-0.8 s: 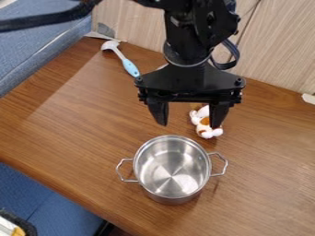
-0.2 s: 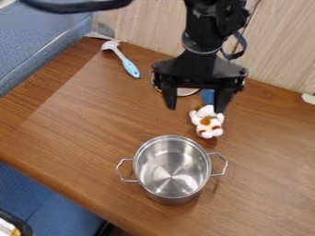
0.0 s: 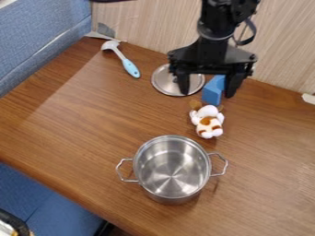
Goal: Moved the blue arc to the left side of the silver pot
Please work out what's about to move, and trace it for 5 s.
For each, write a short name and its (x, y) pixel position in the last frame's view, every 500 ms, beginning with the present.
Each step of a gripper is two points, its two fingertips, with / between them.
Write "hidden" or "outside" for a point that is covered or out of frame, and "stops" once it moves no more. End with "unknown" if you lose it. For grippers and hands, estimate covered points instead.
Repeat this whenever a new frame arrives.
blue arch block: (218, 88) (218, 88) (218, 87) (218, 87) (217, 87) (217, 67) (176, 85) (125, 115) (97, 143) (101, 145) (101, 145)
black robot gripper: (185, 94)/(228, 97) (199, 80)/(236, 83) (199, 83)/(233, 86) (204, 88)/(226, 88) (204, 90)/(222, 89) (204, 69)/(222, 67) (161, 87)/(181, 84) (109, 118)/(129, 116) (80, 147)/(101, 145) (79, 153)/(111, 152) (77, 141)/(118, 141)

